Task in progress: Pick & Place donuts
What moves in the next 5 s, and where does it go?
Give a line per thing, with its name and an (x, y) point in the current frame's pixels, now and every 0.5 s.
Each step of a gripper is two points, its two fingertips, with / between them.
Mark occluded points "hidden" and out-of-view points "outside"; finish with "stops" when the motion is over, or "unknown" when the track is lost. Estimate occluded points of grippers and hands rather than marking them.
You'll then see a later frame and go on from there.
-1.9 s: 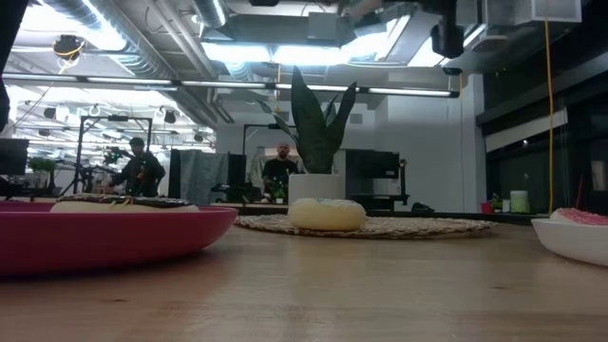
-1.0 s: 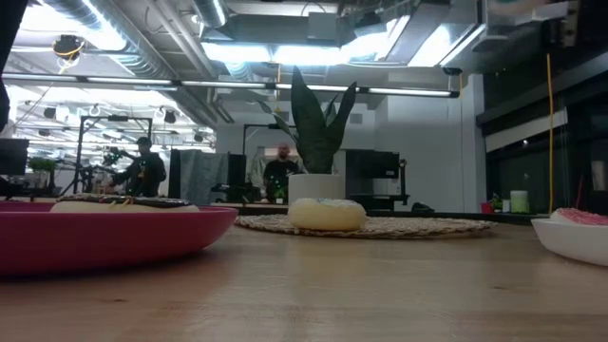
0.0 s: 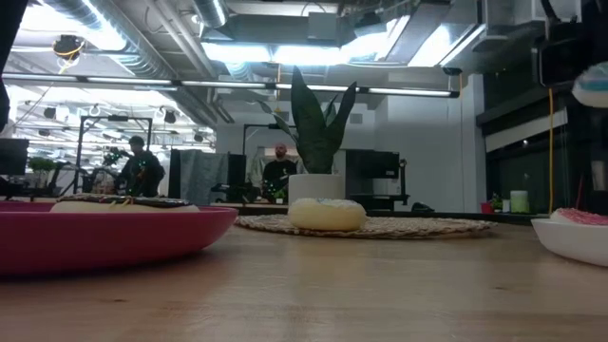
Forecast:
robot's right gripper: outside outside outside outside outside outside outside (531, 24)/(529, 50) (518, 3)/(513, 25) (516, 28)/(514, 45) (502, 67)/(506, 82)

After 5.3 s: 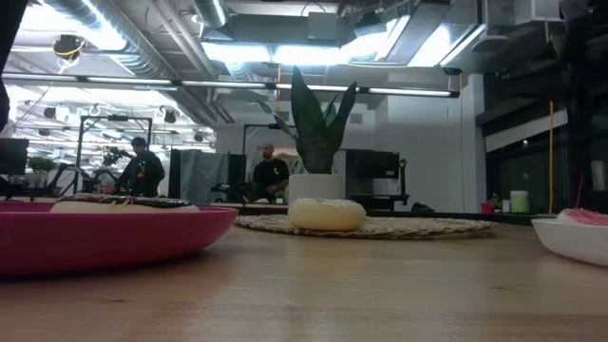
robot's left gripper: outside outside outside outside outside outside outside outside outside (219, 27)/(246, 15) outside
robot's right gripper: (502, 76)/(506, 90) (506, 71)/(503, 85) (514, 93)/(504, 108) (505, 102)/(498, 113) (486, 113)/(484, 120) (476, 123)/(478, 130) stops

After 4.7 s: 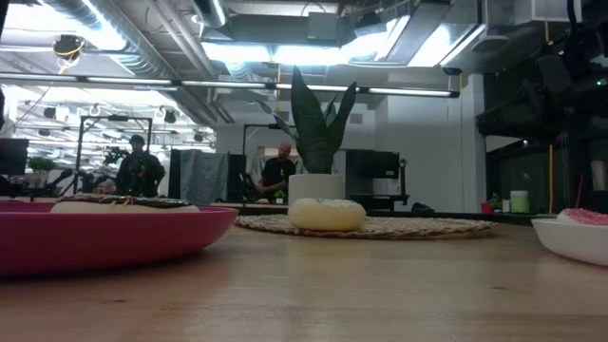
blue frosted donut: hidden hidden hidden hidden hidden (145, 206) (143, 202) (143, 181) (147, 133) (74, 134) (22, 161)
robot's left gripper: (209, 15)/(239, 2) (198, 21)/(223, 10) (154, 74)/(168, 66) (136, 141)/(148, 131) (114, 186)/(130, 183) (113, 208)/(129, 204) (116, 224)/(127, 221) (135, 194)/(137, 193) (136, 135)/(138, 133) (51, 134)/(52, 131) outside

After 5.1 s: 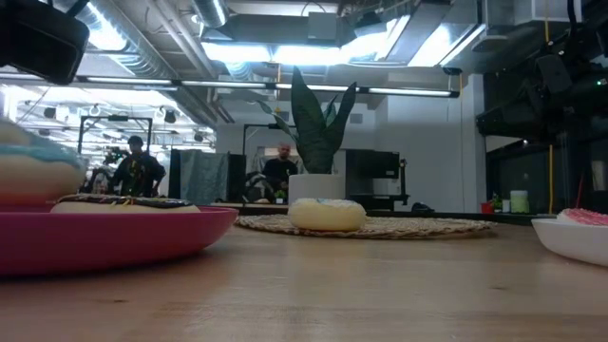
blue frosted donut: (13, 167) (5, 189) (4, 197) (9, 175) (5, 199) (4, 205) stops
robot's left gripper: outside outside outside outside outside outside (9, 137)/(33, 98) (109, 141)/(132, 111) (143, 161)/(164, 127) (155, 180)/(172, 144) (149, 205)/(161, 169)

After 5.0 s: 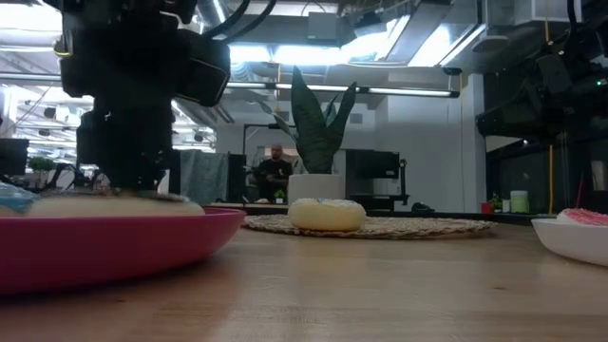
chocolate frosted donut: (114, 216) (74, 212) (77, 209) (78, 221) (78, 221) (77, 221) (82, 214) (97, 186) (36, 179) (29, 197) (23, 209)
pink plate: (92, 246) (74, 249) stops
robot's left gripper: (149, 205)/(161, 169) (127, 207)/(136, 166) (126, 207)/(134, 168) (119, 191)/(125, 158) (121, 209)/(124, 181) (104, 233)/(101, 213) (107, 230)/(105, 220) (132, 192)/(131, 186) (52, 192)/(44, 186) (44, 213)/(35, 207) (34, 218)/(22, 211)

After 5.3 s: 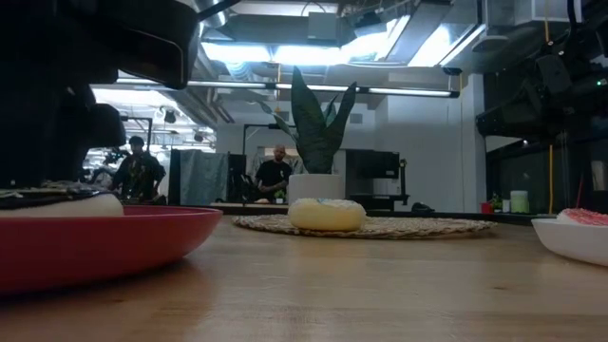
robot's left gripper: (52, 221)/(25, 206) (70, 226)/(23, 196) (127, 199)/(112, 175) (156, 192)/(149, 175) (259, 130)/(266, 117) (296, 137)/(325, 130) (310, 173)/(347, 167) (289, 204)/(327, 202) (301, 208)/(336, 205) (309, 209)/(323, 207) (311, 205)/(314, 205)

